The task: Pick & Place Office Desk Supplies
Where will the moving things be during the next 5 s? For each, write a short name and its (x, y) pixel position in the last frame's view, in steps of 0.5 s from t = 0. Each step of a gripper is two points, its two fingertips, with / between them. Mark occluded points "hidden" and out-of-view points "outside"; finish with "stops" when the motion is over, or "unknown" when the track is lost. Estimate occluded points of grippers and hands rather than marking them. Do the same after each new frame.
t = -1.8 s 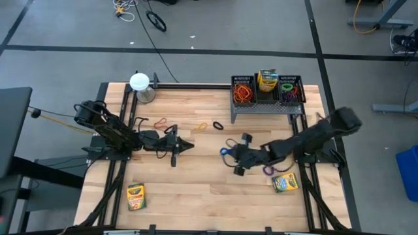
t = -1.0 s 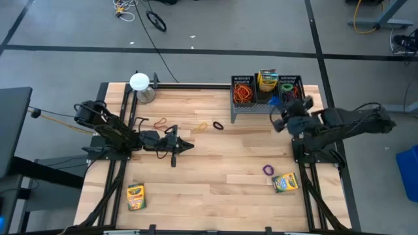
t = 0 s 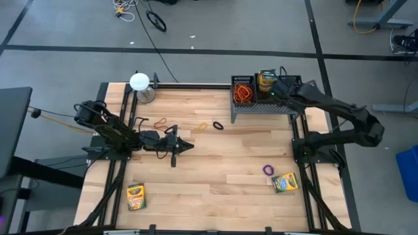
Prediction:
robot's right gripper: (293, 90)/(299, 88) (294, 93)/(305, 89) (290, 102)/(291, 101) (264, 129)/(264, 128) (261, 160)/(261, 159) (266, 165)/(266, 161) (271, 167)/(270, 161) (266, 167)/(266, 164) (261, 154)/(262, 153) (263, 153)/(264, 147) (261, 162)/(260, 156)

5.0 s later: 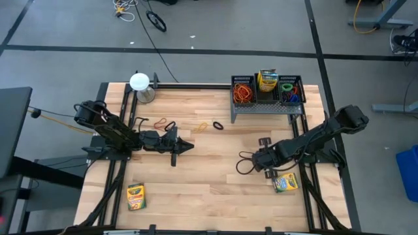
robot's left gripper: (194, 146)/(194, 147) (194, 146)/(194, 147) (194, 146)/(194, 147) (194, 146)/(194, 147) (194, 146)/(194, 146) (194, 146)/(194, 146) (194, 146)/(194, 146) (194, 146)/(194, 146) (194, 145)/(194, 146) (194, 167)/(194, 167) (191, 180)/(191, 180)
robot's right gripper: (261, 162)/(260, 156) (261, 161)/(261, 158) (258, 154)/(258, 153) (278, 109)/(279, 108) (293, 88)/(294, 88) (291, 85)/(292, 84) (287, 88)/(292, 86) (282, 103)/(282, 103) (268, 150)/(268, 150) (243, 181)/(243, 181) (221, 185)/(221, 185)

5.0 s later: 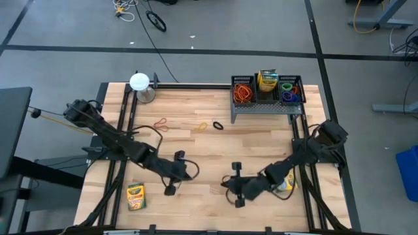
yellow crayon box: (136, 196) (136, 196) (144, 197) (152, 198) (163, 196) (182, 185) (201, 174) (208, 170) (208, 170) (207, 169) (207, 164)
robot's left gripper: (191, 180)/(191, 180) (152, 181)/(153, 187) (134, 183)/(136, 190) (144, 191)/(144, 195) (166, 187)/(166, 187) (195, 163)/(195, 163) (214, 162)/(214, 163) (206, 158)/(206, 164) (205, 160)/(205, 166) (204, 162)/(204, 162) (205, 155)/(205, 156)
robot's right gripper: (221, 185)/(221, 185) (222, 179)/(222, 179) (222, 182)/(222, 181) (222, 182)/(222, 181) (222, 182)/(222, 181) (224, 184)/(224, 184) (225, 185)/(224, 184) (225, 184)/(225, 184) (225, 184)/(225, 184) (226, 185)/(226, 185) (229, 170)/(229, 170)

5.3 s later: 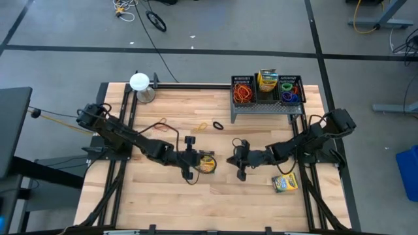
yellow crayon box: (207, 162) (207, 164) (206, 164) (210, 163) (228, 154) (245, 146) stops
robot's left gripper: (204, 156)/(204, 156) (203, 159)/(203, 159) (204, 159)/(204, 159) (204, 159)/(203, 162) (204, 162)/(203, 169) (208, 162)/(206, 168) (211, 160)/(210, 166) (211, 162)/(209, 168) (208, 150)/(208, 154) (203, 145)/(204, 146) (203, 146)/(203, 147)
robot's right gripper: (227, 162)/(227, 160) (215, 166)/(217, 156) (208, 165)/(210, 157) (209, 165)/(209, 160) (231, 153)/(231, 148) (247, 145)/(248, 141) (248, 145)/(249, 140) (244, 146)/(247, 136) (239, 139)/(244, 127) (245, 136)/(248, 128) (245, 146)/(248, 134)

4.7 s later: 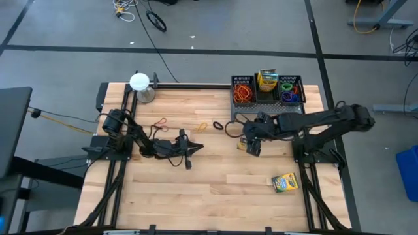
yellow crayon box: (246, 145) (246, 145) (254, 129) (261, 114) (268, 99) (269, 88) stops
robot's right gripper: (246, 140)/(250, 129) (244, 145)/(247, 134) (246, 143)/(247, 139) (251, 136)/(251, 132) (271, 100)/(272, 95) (273, 85)/(274, 80) (269, 89)/(269, 84) (268, 89)/(268, 83) (270, 84)/(271, 76) (271, 83)/(272, 80) (250, 112)/(250, 112)

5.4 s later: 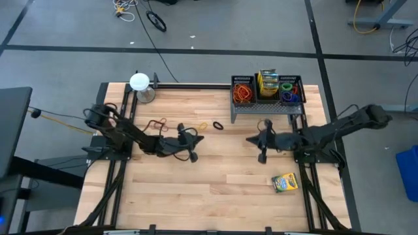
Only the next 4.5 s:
yellow rubber band: (201, 127) (201, 127) (201, 127) (201, 128) (205, 140) (209, 151) (210, 153) (212, 154) (215, 155) (228, 122)
robot's left gripper: (204, 137)/(205, 138) (196, 128)/(199, 133) (195, 124)/(199, 130) (199, 129)/(200, 132) (204, 142)/(205, 143) (208, 150)/(208, 150) (208, 151)/(208, 151) (210, 154)/(210, 155) (204, 153)/(205, 159) (191, 144)/(192, 151)
robot's right gripper: (246, 138)/(246, 138) (248, 154)/(248, 154) (250, 153)/(250, 153) (250, 153)/(250, 153) (247, 156)/(247, 154) (225, 158)/(227, 149) (214, 158)/(216, 149) (214, 158)/(214, 154) (215, 161)/(215, 161) (229, 127)/(229, 127)

